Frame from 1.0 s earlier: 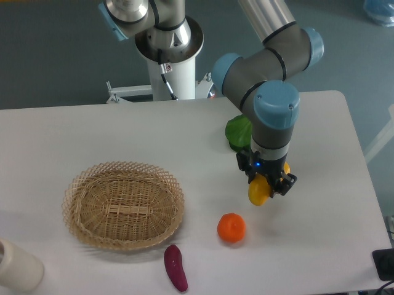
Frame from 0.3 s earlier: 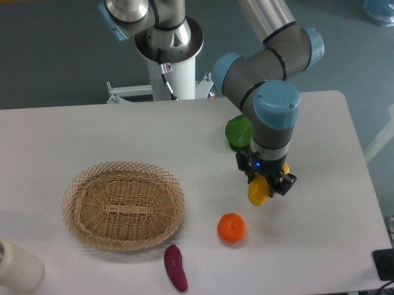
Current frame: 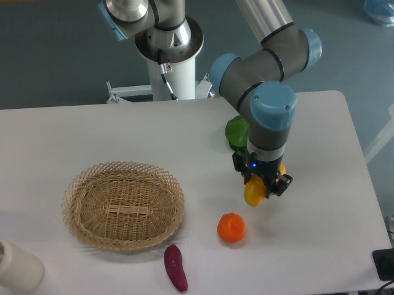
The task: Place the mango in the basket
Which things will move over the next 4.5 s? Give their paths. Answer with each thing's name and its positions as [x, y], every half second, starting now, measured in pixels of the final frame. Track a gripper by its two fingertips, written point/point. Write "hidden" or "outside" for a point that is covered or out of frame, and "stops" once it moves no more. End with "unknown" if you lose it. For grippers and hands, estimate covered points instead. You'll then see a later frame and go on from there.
yellow mango: [264, 184] [233, 193] [179, 200] [138, 197] [123, 207] [121, 210] stops
gripper: [268, 193]/[249, 182] [237, 204]/[218, 193] [182, 211]/[164, 200] [132, 207]/[119, 194] [121, 212]/[103, 193] [123, 215]/[102, 193] [183, 216]/[157, 196] [250, 202]/[224, 180] [278, 186]/[253, 163] [285, 184]/[259, 161]

